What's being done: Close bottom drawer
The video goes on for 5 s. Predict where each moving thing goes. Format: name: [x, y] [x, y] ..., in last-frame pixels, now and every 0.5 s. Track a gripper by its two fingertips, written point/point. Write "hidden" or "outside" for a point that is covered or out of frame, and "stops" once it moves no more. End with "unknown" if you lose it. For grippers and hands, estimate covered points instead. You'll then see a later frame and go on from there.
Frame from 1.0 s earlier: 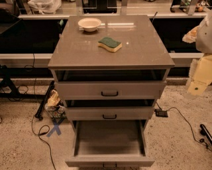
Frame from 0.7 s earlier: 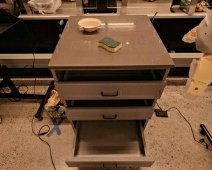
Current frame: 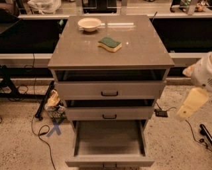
robot gripper with yellow fingers: [179, 119]/[184, 72] [158, 137]/[171, 104] [150, 142]/[162, 113] [145, 148]/[159, 121] [140, 156]/[155, 136] [135, 163]/[150, 145] [132, 167]/[147, 151] [132, 169]/[146, 155] [134, 169]/[146, 159] [137, 169]/[148, 163] [136, 169]/[146, 164]

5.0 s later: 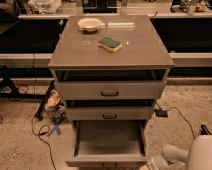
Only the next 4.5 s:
gray drawer with black handle: [110, 143] [110, 141] [110, 140] [110, 134] [109, 125] [109, 124] [109, 123] [109, 122] [109, 120] [109, 120]
robot gripper with yellow fingers: [136, 169]/[146, 164] [134, 169]/[140, 163] [132, 167]/[134, 162] [127, 157]/[129, 153] [123, 149]/[125, 146] [122, 149]/[124, 146] [122, 143]/[124, 140] [124, 137]/[125, 134] [127, 134]/[128, 131] [133, 136]/[135, 133]

